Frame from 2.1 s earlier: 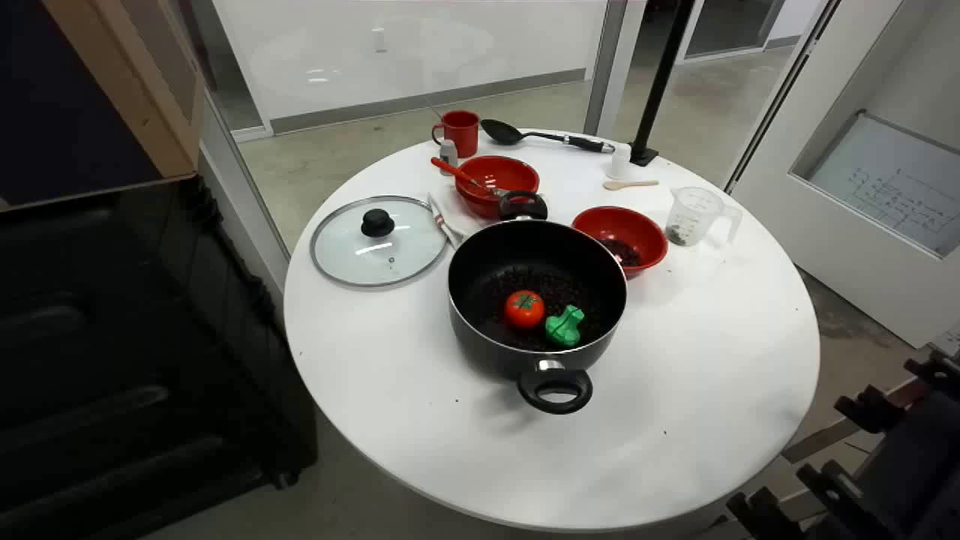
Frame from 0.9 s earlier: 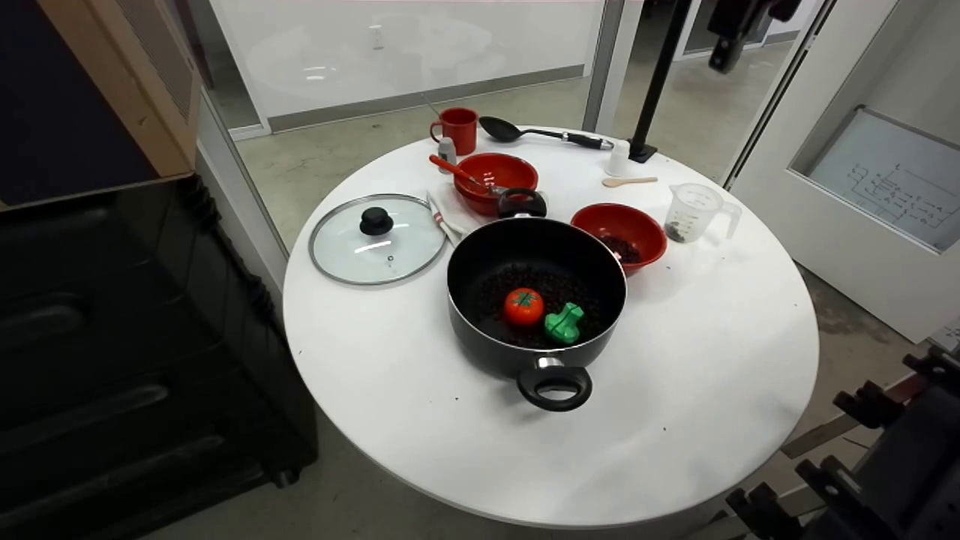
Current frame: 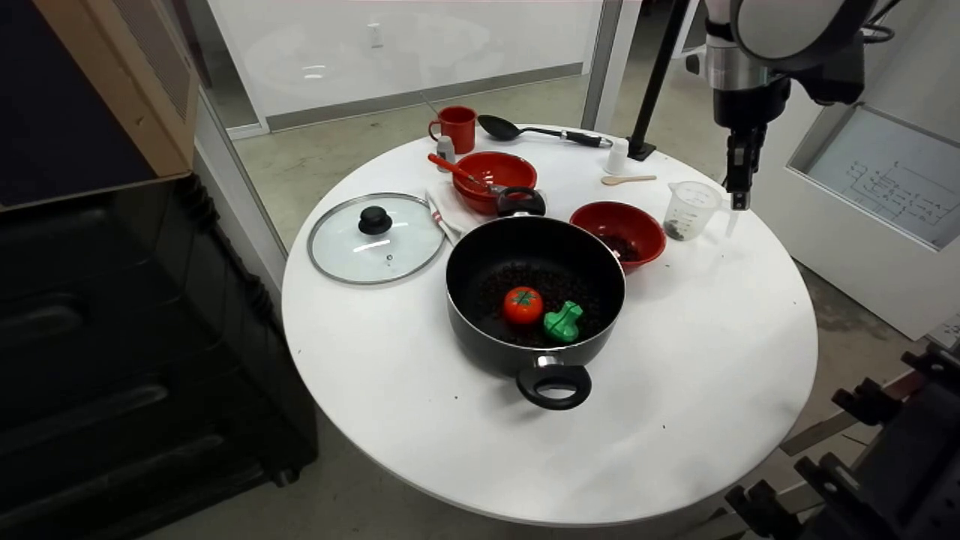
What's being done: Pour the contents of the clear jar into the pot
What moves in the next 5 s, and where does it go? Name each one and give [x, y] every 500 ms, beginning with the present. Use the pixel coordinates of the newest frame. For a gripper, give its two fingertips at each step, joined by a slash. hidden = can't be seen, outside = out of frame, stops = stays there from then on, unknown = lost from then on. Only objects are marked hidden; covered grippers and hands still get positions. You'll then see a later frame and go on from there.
gripper: [749, 169]/[740, 204] [762, 154]/[752, 184] [741, 165]/[725, 191] [727, 179]/[709, 202] [728, 182]/[709, 205] [728, 192]/[709, 216] [732, 192]/[712, 215] [724, 183]/[703, 204] [719, 165]/[698, 183] [734, 173]/[721, 193] [747, 183]/[734, 205]

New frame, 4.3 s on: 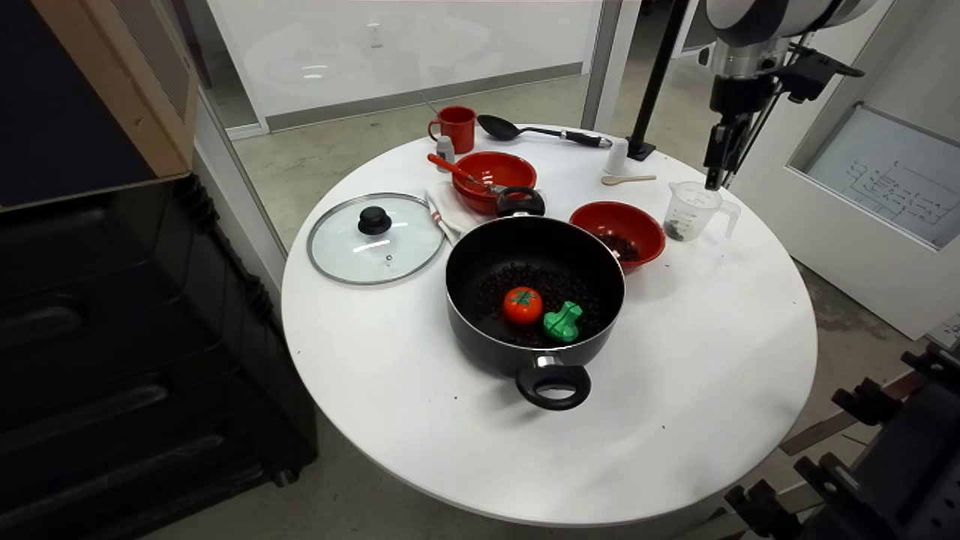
clear plastic measuring cup: [696, 212] [695, 212] [695, 212] [694, 211] [693, 211] [689, 209] [677, 201] [665, 194] [659, 179] [644, 164] [614, 158]
red bowl with dark beans: [618, 237] [618, 237] [618, 237] [618, 237] [618, 237] [616, 237] [607, 234] [597, 232] stops
gripper: [730, 168]/[714, 187] [743, 181]/[730, 202] [752, 186]/[739, 208] [744, 193]/[730, 217] [734, 197]/[719, 217] [725, 205]/[719, 213] [718, 203]/[713, 209] [702, 189]/[697, 196] [698, 173]/[693, 180] [688, 153]/[683, 161] [652, 139]/[648, 151]

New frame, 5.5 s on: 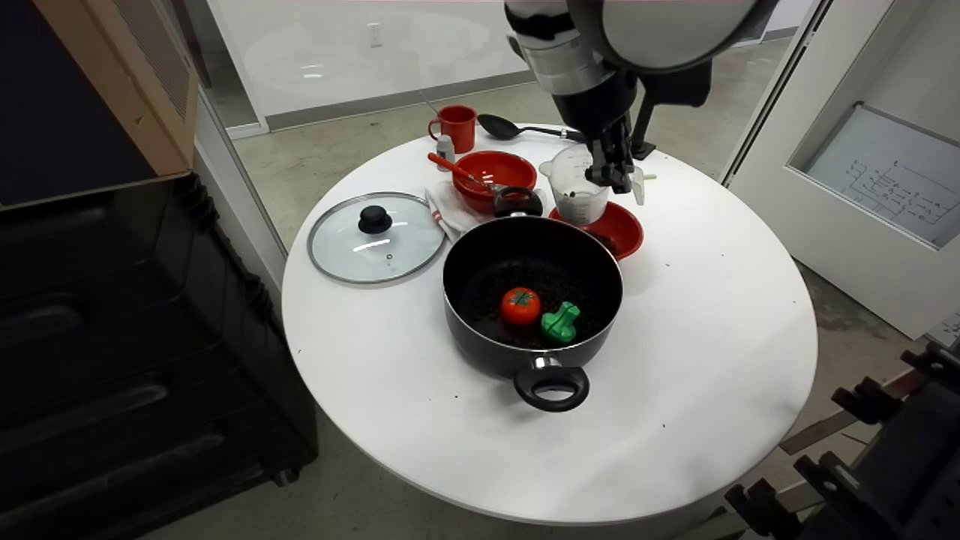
clear plastic measuring cup: [583, 185] hidden hidden hidden hidden hidden hidden [586, 135] [590, 123] [590, 108] [588, 94]
gripper: [624, 168]/[621, 185] [628, 191]/[624, 212] [657, 232]/[650, 254] [670, 231]/[660, 252] [672, 223]/[660, 243] [658, 218]/[646, 238] [645, 191]/[633, 210] [636, 170]/[624, 188] [634, 149]/[621, 168] [635, 140]/[622, 159] [631, 127]/[619, 147]

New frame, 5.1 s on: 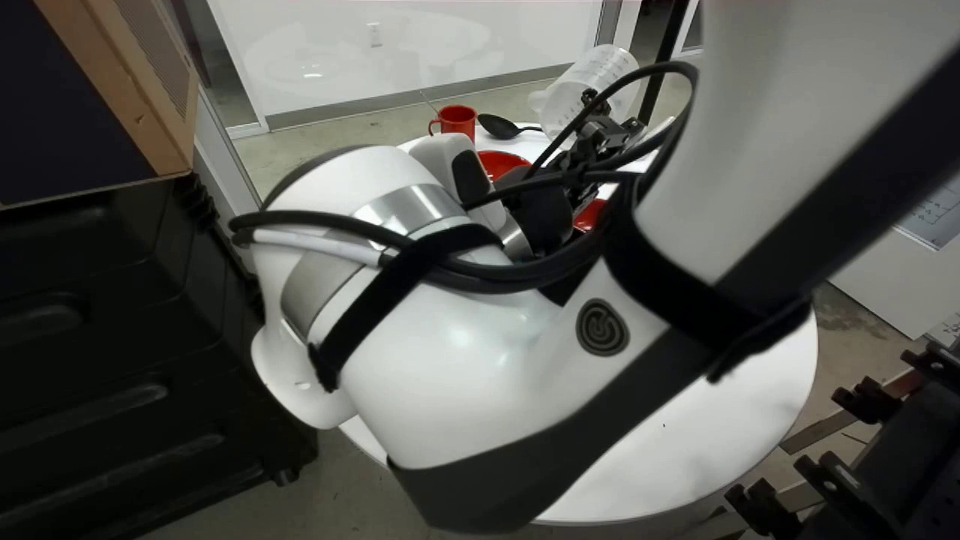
clear plastic measuring cup: [588, 90] [601, 88] [607, 86] [608, 80] [608, 72] [609, 63] [608, 72] [608, 92] [644, 85] [675, 103] [670, 167]
gripper: [633, 124]/[621, 144] [648, 121]/[637, 141] [657, 107]/[647, 127] [662, 105]/[653, 125] [667, 97]/[657, 115] [656, 100]/[644, 119] [647, 98]/[631, 117] [627, 123]/[610, 138] [663, 91]/[644, 103] [719, 111]/[702, 116] [697, 190]/[682, 190]

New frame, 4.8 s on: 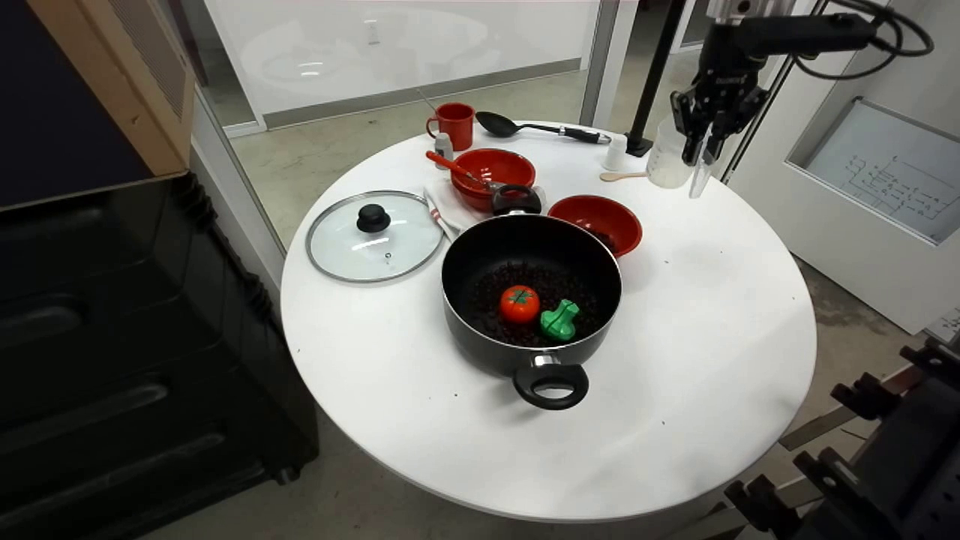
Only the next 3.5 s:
clear plastic measuring cup: [675, 154] [662, 187] [662, 192] stops
gripper: [708, 165]/[692, 167] [693, 198]/[677, 196] [707, 182]/[692, 180] [692, 199]/[678, 198] [690, 201]/[669, 199] [702, 180]/[656, 176] [704, 140]/[659, 145] [680, 121]/[642, 131]

